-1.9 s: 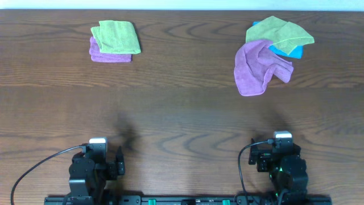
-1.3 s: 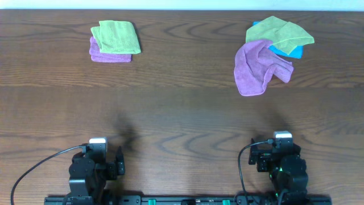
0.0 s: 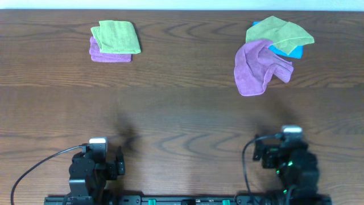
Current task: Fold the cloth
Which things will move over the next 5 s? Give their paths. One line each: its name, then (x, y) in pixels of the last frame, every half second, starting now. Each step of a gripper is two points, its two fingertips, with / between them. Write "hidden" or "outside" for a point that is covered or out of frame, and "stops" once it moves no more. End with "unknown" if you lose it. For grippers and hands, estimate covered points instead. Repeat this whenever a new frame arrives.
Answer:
purple cloth with white tag: (260, 67) (260, 67) (260, 67) (260, 67) (260, 67) (257, 68) (242, 70) (228, 72) (210, 77) (176, 94) (170, 86)
robot's right gripper: (258, 133)/(289, 134) (276, 61)/(311, 65) (265, 42)/(294, 46) (260, 50)/(284, 54) (272, 57)/(293, 65) (272, 66)/(284, 71) (276, 71)/(276, 71) (253, 57)/(253, 57) (212, 47)/(212, 47) (168, 60)/(168, 60) (167, 59)/(167, 59)

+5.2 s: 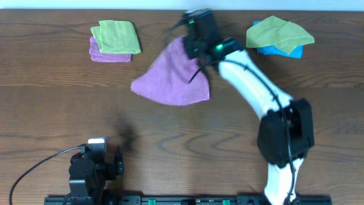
purple cloth with white tag: (175, 76) (183, 68) (183, 68) (183, 68) (183, 68) (183, 68) (183, 67) (183, 67) (183, 67) (183, 67) (187, 69)
robot's left gripper: (89, 149)/(118, 148) (89, 148)/(118, 147) (98, 133)/(124, 129) (122, 101)/(143, 90) (137, 98)/(152, 84) (137, 93)/(152, 79) (137, 92)/(151, 78) (137, 92)/(151, 78) (137, 91)/(151, 77) (137, 91)/(151, 77) (137, 96)/(152, 81)
robot's right gripper: (188, 41)/(201, 36) (198, 49)/(225, 43) (215, 76)/(234, 81) (210, 88)/(226, 95) (210, 90)/(224, 97) (204, 91)/(216, 98) (209, 95)/(209, 95) (211, 91)/(222, 97) (210, 83)/(221, 87) (207, 85)/(212, 87) (224, 88)/(224, 88)

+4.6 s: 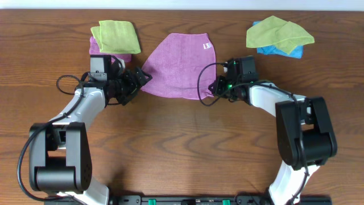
purple cloth with white tag: (183, 67) (189, 70) (192, 71) (192, 72) (193, 74) (197, 82) (206, 95) (215, 107) (216, 111) (216, 115) (216, 118)
robot's left gripper: (137, 91)/(151, 77) (139, 97)/(154, 82) (150, 100)/(165, 87) (157, 87)/(170, 75) (169, 91)/(169, 91) (164, 94)/(164, 94) (170, 116)/(170, 116) (183, 127)/(183, 127) (173, 134)/(187, 119) (165, 116)/(180, 104) (172, 92)/(187, 84)
robot's right gripper: (210, 88)/(210, 88) (226, 82)/(226, 82) (227, 82)/(227, 82) (227, 83)/(227, 83) (227, 85)/(227, 85) (234, 94)/(234, 94) (245, 106)/(245, 106) (258, 120)/(258, 120) (254, 117)/(276, 124) (240, 100)/(258, 104) (236, 101)/(252, 104)

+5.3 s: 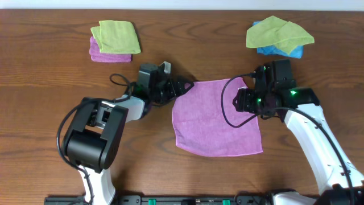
purple cloth with white tag: (216, 118) (212, 115) (199, 102) (191, 88) (187, 83) stops
robot's left gripper: (182, 93)/(194, 86) (186, 96)/(187, 96) (177, 75)/(177, 75) (170, 55)/(170, 54) (166, 44)/(168, 42) (150, 42)/(161, 37) (122, 63)/(142, 51) (132, 94)/(149, 81) (144, 97)/(157, 84) (155, 100)/(162, 93) (159, 99)/(159, 99)
robot's right gripper: (233, 101)/(250, 104) (232, 102)/(246, 104) (213, 110)/(225, 109) (214, 116)/(221, 116) (215, 119)/(221, 119) (218, 121)/(220, 121) (221, 110)/(236, 110) (231, 111)/(248, 113) (231, 111)/(245, 113) (230, 109)/(243, 111) (229, 118)/(242, 119)

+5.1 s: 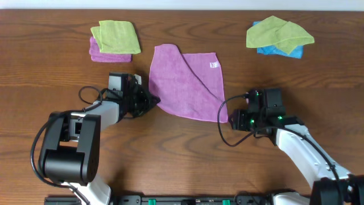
purple cloth with white tag: (185, 84) (186, 87) (186, 89) (188, 94) (190, 99) (192, 101) (191, 94) (189, 89) (189, 87) (190, 86) (187, 86)
robot's left gripper: (159, 100)/(160, 100) (161, 110)/(161, 109) (162, 112)/(162, 112) (162, 115)/(162, 114) (162, 127)/(163, 127) (159, 119)/(159, 118) (155, 100)/(156, 99) (155, 85)/(155, 85) (157, 80)/(157, 80) (158, 77)/(159, 77) (147, 78)/(163, 68)
robot's right gripper: (229, 118)/(242, 120) (222, 115)/(233, 116) (220, 114)/(231, 116) (223, 117)/(223, 117) (230, 129)/(230, 129) (231, 117)/(231, 117) (226, 100)/(226, 100) (224, 84)/(224, 84) (225, 80)/(225, 80) (226, 78)/(226, 78) (226, 78)/(238, 78)

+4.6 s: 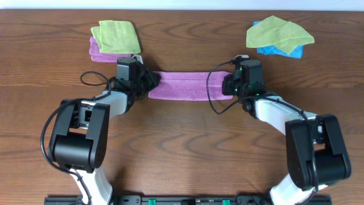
purple cloth with white tag: (191, 86) (187, 86) (187, 86) (187, 86) (187, 86) (186, 86) (187, 86) (187, 86) (185, 86) (179, 84) (176, 85)
robot's left gripper: (155, 78)/(160, 75) (144, 78)/(161, 68) (151, 67)/(152, 67) (155, 79)/(155, 79) (150, 84)/(151, 84) (151, 84)/(151, 84) (152, 84)/(152, 84) (152, 85)/(152, 84) (153, 85)/(154, 85) (155, 85)/(156, 85) (157, 86)/(158, 86)
robot's right gripper: (226, 78)/(228, 78) (226, 78)/(240, 79) (226, 84)/(248, 90) (220, 85)/(240, 98) (215, 83)/(231, 97) (211, 81)/(223, 91) (214, 84)/(220, 89) (218, 87)/(218, 87) (215, 82)/(215, 82) (196, 77)/(196, 77) (185, 78)/(185, 78)

